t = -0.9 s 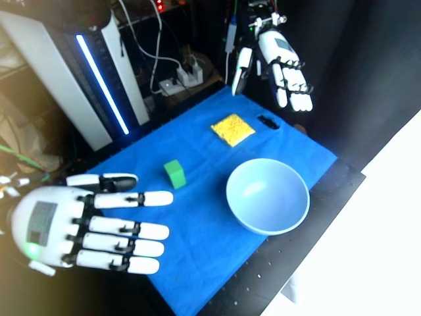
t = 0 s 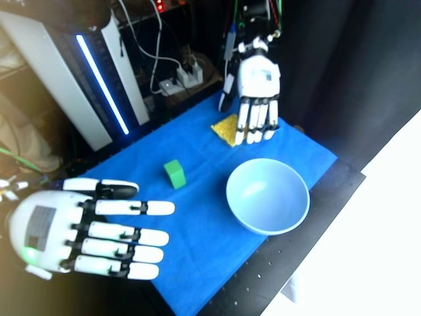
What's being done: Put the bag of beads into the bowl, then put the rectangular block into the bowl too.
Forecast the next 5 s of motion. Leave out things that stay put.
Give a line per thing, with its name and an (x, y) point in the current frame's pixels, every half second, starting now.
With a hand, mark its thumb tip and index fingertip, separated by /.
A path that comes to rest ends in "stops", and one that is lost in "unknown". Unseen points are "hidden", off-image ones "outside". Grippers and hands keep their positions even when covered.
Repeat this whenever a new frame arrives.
yellow bag of beads: (233, 130) (234, 132) (236, 134) (254, 108) (259, 137) (262, 180) (263, 205) stops
left robot hand: (137, 190)/(174, 208) (137, 193)/(174, 207) (136, 190)/(172, 209) (136, 192)/(173, 210) (141, 192)/(179, 208) (148, 191)/(186, 205) (153, 179)/(193, 186) (153, 154)/(196, 157) (155, 143)/(200, 150) (166, 147)/(208, 155) (169, 149)/(210, 160)
right robot hand: (222, 111)/(238, 144) (226, 120)/(239, 149) (232, 126)/(240, 147) (247, 101)/(256, 120) (253, 121)/(277, 148) (256, 152)/(300, 189) (259, 150)/(312, 182) (248, 110)/(292, 128) (232, 95)/(271, 106) stops

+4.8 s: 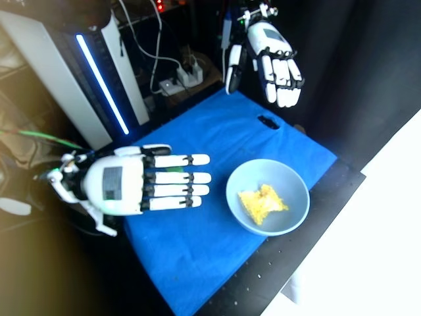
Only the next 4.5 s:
green rectangular block: (175, 174) hidden hidden hidden (168, 180) (167, 181) (165, 184) hidden hidden hidden
left robot hand: (170, 150)/(209, 159) (169, 147)/(211, 162) (168, 145)/(213, 166) (167, 153)/(209, 174) (166, 161)/(205, 182) (164, 167)/(201, 187) (162, 175)/(192, 193) (180, 172)/(206, 193) (226, 163)/(255, 180) (273, 153)/(303, 168)
right robot hand: (230, 93)/(272, 101) (229, 94)/(270, 104) (228, 95)/(268, 107) (228, 97)/(267, 110) (227, 99)/(266, 112) (227, 100)/(266, 113) (226, 101)/(265, 115) (226, 101)/(265, 116) (229, 101)/(268, 116) (231, 101)/(270, 117)

